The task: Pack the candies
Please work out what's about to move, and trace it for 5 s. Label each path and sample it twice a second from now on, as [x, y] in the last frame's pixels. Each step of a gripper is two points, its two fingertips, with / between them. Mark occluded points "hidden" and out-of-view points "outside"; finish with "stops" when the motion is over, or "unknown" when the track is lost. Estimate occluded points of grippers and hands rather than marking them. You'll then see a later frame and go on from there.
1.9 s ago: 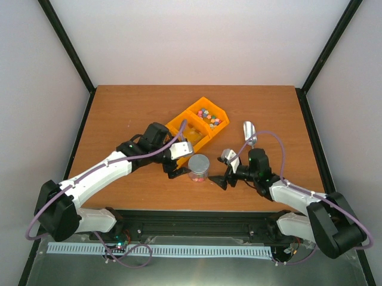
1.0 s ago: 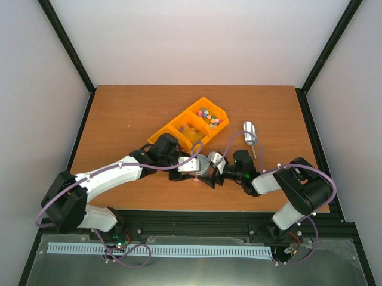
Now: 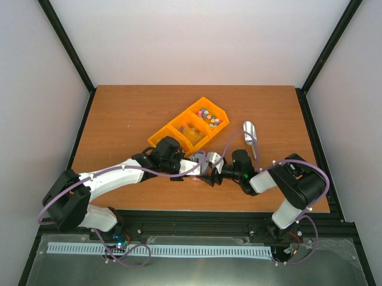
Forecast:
silver jar lid: [199, 163] [199, 164] [198, 164] [198, 164] [198, 164] [196, 166] [198, 162] [195, 164] [194, 170] [195, 163] [195, 161]
robot's left gripper: [195, 167]/[195, 172] [185, 160]/[186, 167] [189, 157]/[194, 178] [195, 155]/[201, 175] [196, 155]/[201, 174] [196, 158]/[196, 178] [194, 154]/[201, 172] [193, 157]/[199, 175] [195, 161]/[193, 182] [193, 152]/[200, 170] [192, 154]/[200, 171]
robot's right gripper: [196, 176]/[202, 160] [198, 177]/[204, 160] [197, 177]/[203, 161] [197, 177]/[203, 161] [197, 176]/[203, 161] [196, 179]/[200, 162] [196, 180]/[204, 160] [196, 178]/[200, 165] [197, 182]/[200, 169] [195, 180]/[202, 161] [193, 176]/[200, 160]

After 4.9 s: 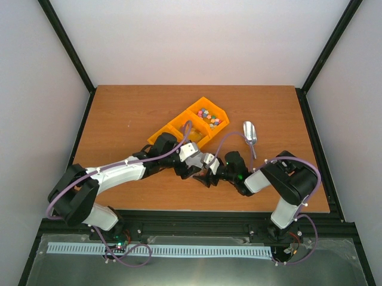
robot's left gripper: [192, 153]/[201, 170] [189, 155]/[195, 175] [190, 156]/[194, 172] [194, 155]/[198, 175] [196, 155]/[199, 173] [197, 162]/[194, 181] [193, 154]/[198, 171] [192, 152]/[196, 170] [194, 154]/[199, 171] [193, 152]/[201, 167] [195, 157]/[196, 175]
robot's right gripper: [193, 176]/[200, 160] [194, 180]/[201, 162] [195, 180]/[201, 161] [195, 179]/[201, 162] [195, 178]/[200, 162] [195, 184]/[197, 166] [196, 177]/[202, 156] [197, 174]/[202, 161] [196, 178]/[202, 159] [194, 172]/[200, 157] [194, 178]/[197, 161]

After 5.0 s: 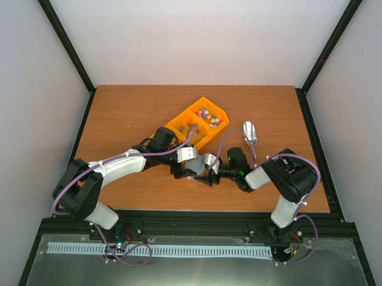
robot's left gripper: [195, 156]/[197, 175] [196, 159]/[195, 178] [195, 152]/[202, 168] [194, 154]/[198, 171] [194, 160]/[191, 179] [195, 158]/[198, 178] [198, 157]/[203, 174] [198, 157]/[201, 175] [200, 158]/[197, 178] [201, 159]/[200, 178] [202, 159]/[201, 177]
robot's right gripper: [194, 177]/[198, 161] [194, 182]/[197, 162] [195, 171]/[201, 155] [195, 172]/[199, 158] [196, 180]/[197, 165] [196, 179]/[198, 163] [196, 177]/[199, 161] [196, 177]/[199, 161] [197, 177]/[199, 161] [198, 181]/[200, 160] [204, 179]/[207, 157]

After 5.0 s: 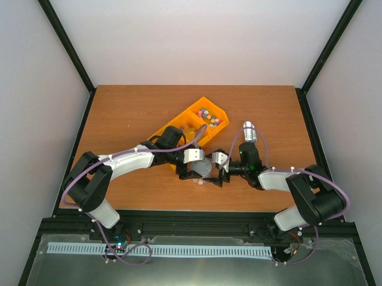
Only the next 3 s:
robot's left gripper: [202, 159]/[201, 177] [202, 157]/[202, 178] [200, 149]/[203, 170] [178, 95]/[191, 111] [124, 103]/[142, 105] [122, 140]/[141, 140] [121, 147]/[141, 145]
robot's right gripper: [203, 179]/[206, 157] [207, 173]/[213, 150] [209, 153]/[219, 131] [217, 98]/[236, 81] [258, 92]/[278, 88] [250, 137]/[268, 135] [248, 145]/[265, 142]

